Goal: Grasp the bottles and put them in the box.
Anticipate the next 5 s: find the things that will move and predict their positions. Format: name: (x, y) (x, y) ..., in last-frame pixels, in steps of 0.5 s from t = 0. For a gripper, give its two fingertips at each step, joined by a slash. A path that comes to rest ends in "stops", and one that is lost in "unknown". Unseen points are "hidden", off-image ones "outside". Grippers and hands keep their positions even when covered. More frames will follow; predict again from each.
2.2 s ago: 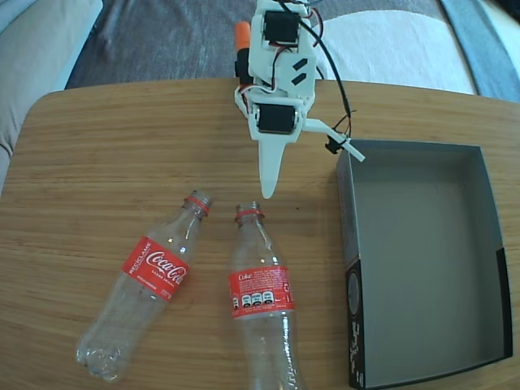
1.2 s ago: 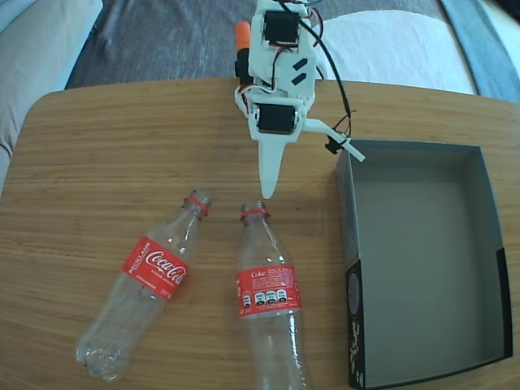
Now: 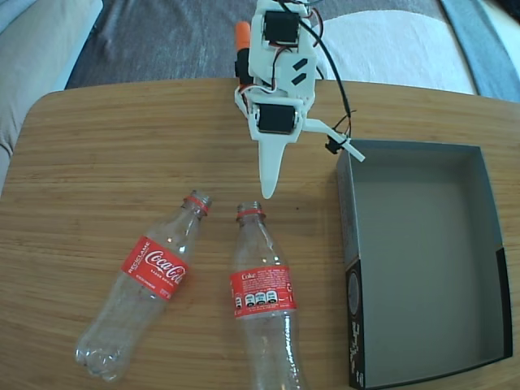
gripper: (268, 189)/(269, 194) (283, 189)/(286, 194) (280, 183)/(282, 189) (246, 175)/(250, 183) (247, 149)/(275, 164) (244, 156)/(314, 183) (237, 193)/(304, 224) (255, 186)/(320, 204) (252, 203)/(317, 216) (234, 198)/(300, 205) (233, 222)/(297, 228)

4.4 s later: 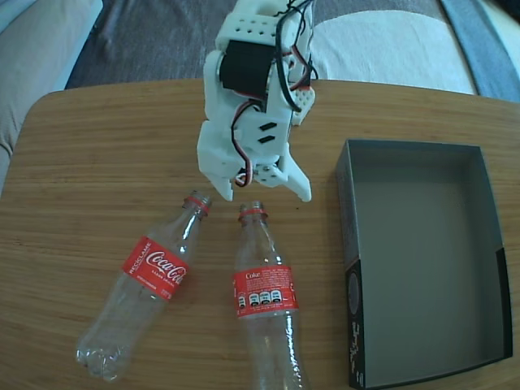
clear Coke bottle with red label: (267, 309) (267, 309) (266, 309) (267, 309) (269, 308) (272, 307) (272, 308) (267, 309) (263, 310) (256, 323) (246, 324)
gripper: (236, 199)/(301, 206) (232, 221)/(297, 227) (224, 219)/(286, 218) (227, 229)/(289, 227) (230, 226)/(289, 225) (229, 230)/(288, 229) (229, 230)/(288, 228) (229, 237)/(285, 237) (229, 239)/(248, 239) (220, 256)/(240, 256) (218, 242)/(240, 244)

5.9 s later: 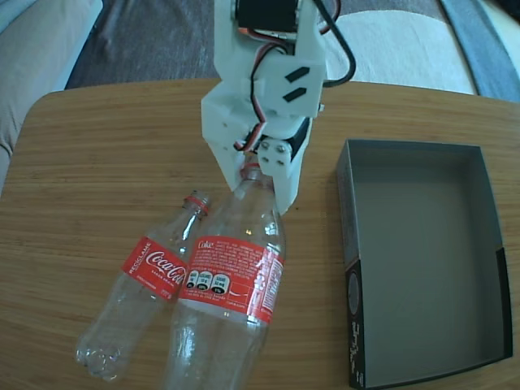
clear Coke bottle with red label: (223, 313) (231, 314) (324, 308) (413, 281) (443, 260) (418, 250) (412, 242) (426, 238) (425, 241) (417, 253) (406, 267)
gripper: (246, 201)/(270, 211) (257, 198)/(281, 209) (304, 199)/(331, 206) (366, 185)/(392, 185) (396, 162)/(420, 162) (390, 146)/(412, 151) (400, 143)/(422, 147) (398, 137)/(419, 141) (398, 146)/(418, 149) (386, 151)/(406, 155) (382, 174)/(401, 179)

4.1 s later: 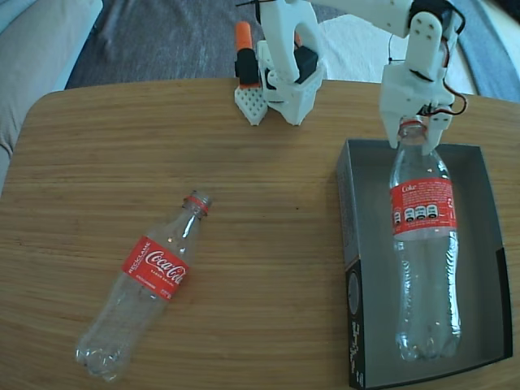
clear Coke bottle with red label: (425, 242) (414, 256) (404, 269) (402, 274) (402, 277) stops
gripper: (397, 147)/(417, 151) (387, 153)/(406, 157) (383, 176)/(402, 180) (382, 181)/(401, 185) (382, 176)/(420, 184) (378, 195)/(420, 209) (327, 194)/(369, 222) (226, 165)/(263, 194) (224, 152)/(263, 172) (208, 162)/(245, 180) (175, 169)/(206, 192)

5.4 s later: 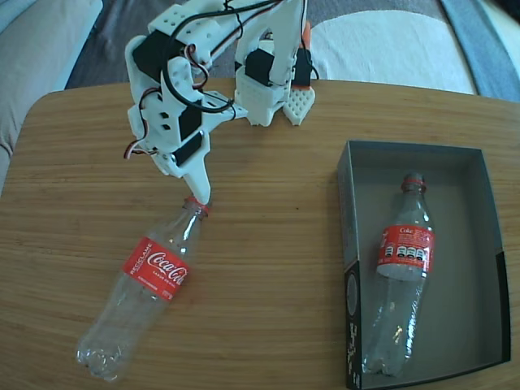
clear Coke bottle with red label: (142, 289) (142, 289) (142, 289) (142, 289) (142, 289) (142, 289) (133, 286) (124, 285) (138, 319) (248, 332) (413, 292)
gripper: (172, 178)/(201, 202) (182, 192)/(212, 217) (178, 204)/(207, 230) (181, 205)/(210, 230) (187, 204)/(219, 232) (185, 214)/(217, 241) (191, 215)/(208, 229) (184, 220)/(195, 230) (191, 243)/(206, 254) (309, 240)/(329, 252) (428, 204)/(448, 208)

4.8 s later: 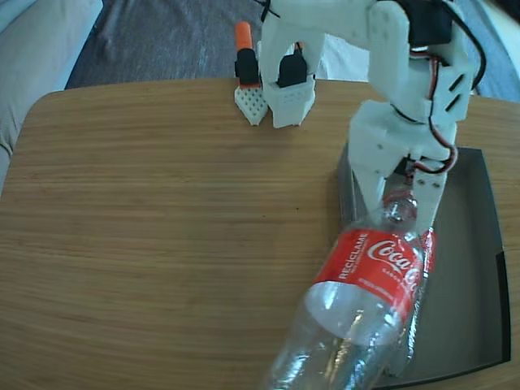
clear Coke bottle with red label: (350, 314) (481, 269) (513, 230) (508, 247) (486, 268) (473, 270) (470, 266) (476, 259) (474, 253) (468, 253) (460, 258)
gripper: (379, 225)/(400, 233) (460, 180)/(479, 181) (501, 149)/(516, 147) (487, 160)/(501, 158) (454, 192)/(468, 190) (423, 185)/(437, 183) (420, 175)/(435, 174) (430, 170)/(444, 169) (428, 162)/(441, 161) (427, 168)/(440, 166) (427, 169)/(452, 166)

